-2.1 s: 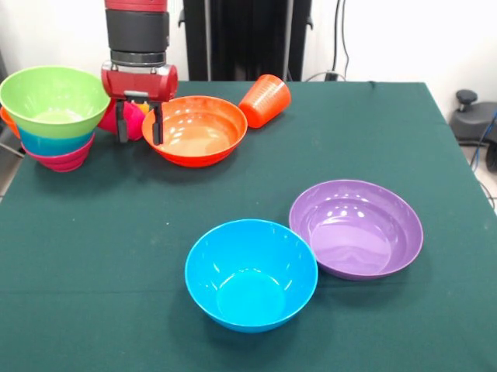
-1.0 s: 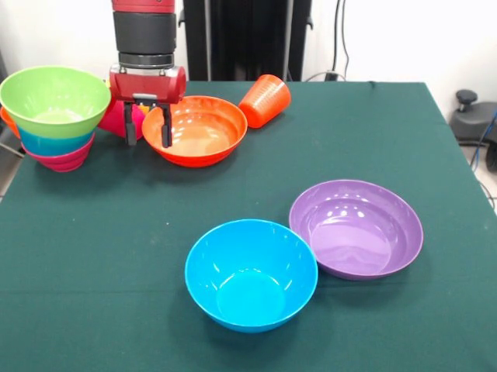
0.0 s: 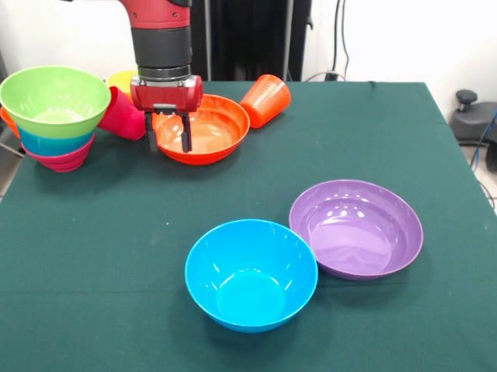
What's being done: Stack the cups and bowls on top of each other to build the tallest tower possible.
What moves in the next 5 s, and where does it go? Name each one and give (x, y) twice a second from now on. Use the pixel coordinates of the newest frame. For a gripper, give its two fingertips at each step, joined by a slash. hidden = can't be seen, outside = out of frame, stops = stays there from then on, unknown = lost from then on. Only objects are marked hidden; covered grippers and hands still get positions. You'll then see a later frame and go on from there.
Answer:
shallow orange bowl: (197, 129) (203, 125) (206, 123) (211, 121) (219, 118) (229, 122) (226, 118) (218, 109) (189, 82) (187, 57) (179, 30)
ribbed orange cup: (266, 101) (272, 101) (276, 102) (281, 102) (288, 100) (293, 98) (292, 97) (289, 95) (283, 93) stops
gripper: (187, 151)/(163, 151) (187, 146)/(163, 145) (188, 144)/(165, 143) (193, 144)/(170, 144) (199, 145)/(182, 145) (200, 141)/(193, 141) (200, 141)/(194, 141) (178, 114)/(178, 114) (143, 82)/(143, 82) (136, 56)/(136, 56) (129, 27)/(129, 27)

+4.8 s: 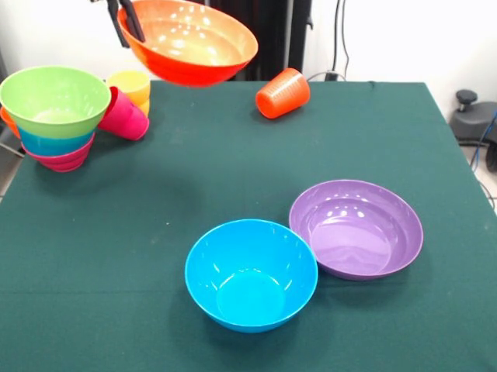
shallow orange bowl: (188, 41) (167, 16) (150, 15) (139, 16) (129, 19) (122, 13) (104, 9) (82, 7) (78, 3) (63, 6) (57, 15)
gripper: (136, 44)/(136, 44) (119, 18)/(119, 18) (102, 14)/(102, 14) (94, 13)/(94, 13) (88, 18)/(88, 18) (81, 15)/(81, 15) (64, 9)/(64, 9) (39, 5)/(39, 5) (36, 0)/(36, 0) (16, 1)/(16, 1) (6, 11)/(6, 11)

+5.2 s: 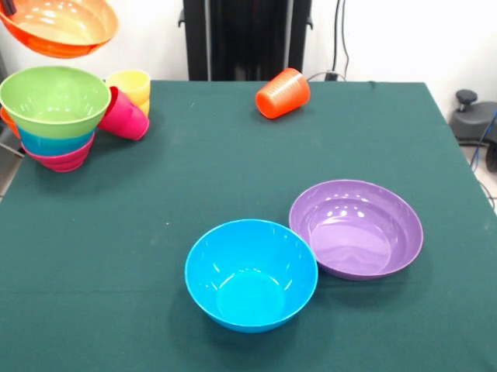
shallow orange bowl: (57, 19) (59, 28) (62, 37) (65, 42) (58, 43) (53, 48) (51, 51) (45, 53) (45, 60) (54, 79) (55, 81)
gripper: (7, 15)/(7, 15) (13, 29)/(13, 29) (19, 38)/(19, 38) (23, 45)/(23, 45) (15, 47)/(15, 47) (10, 50)/(10, 50) (8, 54)/(8, 54) outside (3, 58)/outside (18, 59)/outside (17, 57)/outside

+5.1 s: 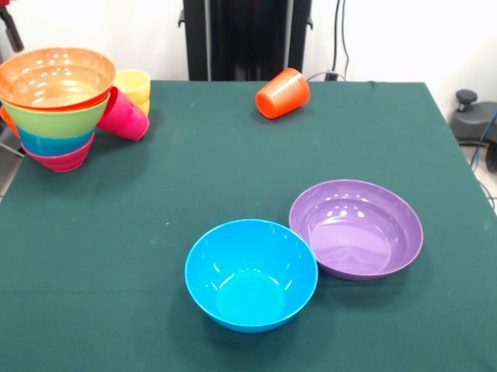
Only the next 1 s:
gripper: (17, 53)/outside (15, 10)/outside outside/(11, 1)

